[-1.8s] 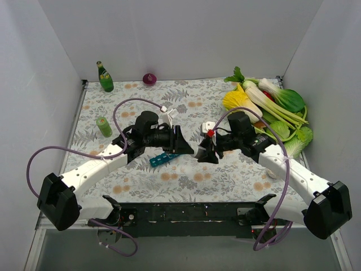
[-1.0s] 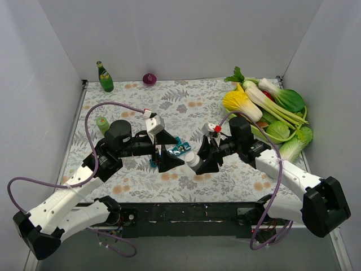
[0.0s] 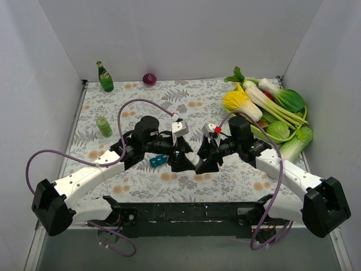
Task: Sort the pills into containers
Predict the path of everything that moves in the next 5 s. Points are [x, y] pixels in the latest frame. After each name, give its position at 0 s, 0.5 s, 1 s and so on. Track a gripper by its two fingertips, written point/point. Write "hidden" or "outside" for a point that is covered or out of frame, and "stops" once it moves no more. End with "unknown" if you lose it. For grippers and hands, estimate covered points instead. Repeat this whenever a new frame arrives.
white pill bottle: [195, 161] [195, 161] [193, 161] [182, 159] [138, 145] [111, 144] [103, 145] [103, 145] hidden hidden [103, 145]
robot's left gripper: [193, 153]/[196, 168] [193, 153]/[196, 166] [193, 156]/[195, 162] [183, 154]/[187, 158] [131, 139]/[138, 137] [102, 140]/[109, 137] [94, 141]/[107, 134] [111, 130]/[129, 125] [153, 139]/[158, 138] [153, 138]/[166, 137] [155, 150]/[164, 164]
robot's right gripper: [195, 171]/[192, 161] [195, 171]/[192, 161] [195, 172]/[192, 162] [196, 172]/[192, 155] [202, 163]/[203, 145] [206, 167]/[208, 149] [206, 166]/[208, 148] [209, 168]/[207, 149] [203, 169]/[198, 155] [194, 153]/[189, 138] [191, 151]/[185, 136]

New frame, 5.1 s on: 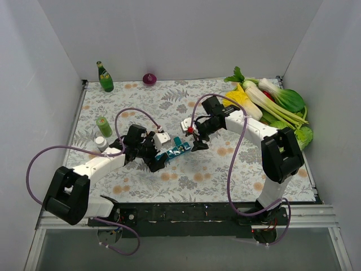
robot's right gripper: [191, 151]/[185, 137] [187, 148]/[183, 134] [183, 143]/[179, 130] [181, 145]/[178, 133] [181, 149]/[178, 139] [185, 153]/[183, 144] [187, 154]/[186, 148] [182, 138]/[182, 138] [185, 143]/[185, 143] [188, 148]/[188, 148] [182, 139]/[182, 139]

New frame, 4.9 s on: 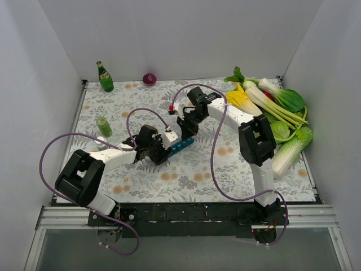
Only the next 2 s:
robot's left gripper: [162, 153]/[166, 159] [162, 153]/[166, 159] [162, 153]/[166, 159] [155, 146]/[168, 160] [140, 113]/[160, 122]
robot's right gripper: [182, 139]/[182, 139] [185, 145]/[185, 145] [186, 142]/[186, 142] [202, 129]/[203, 126] [235, 105]/[252, 92]

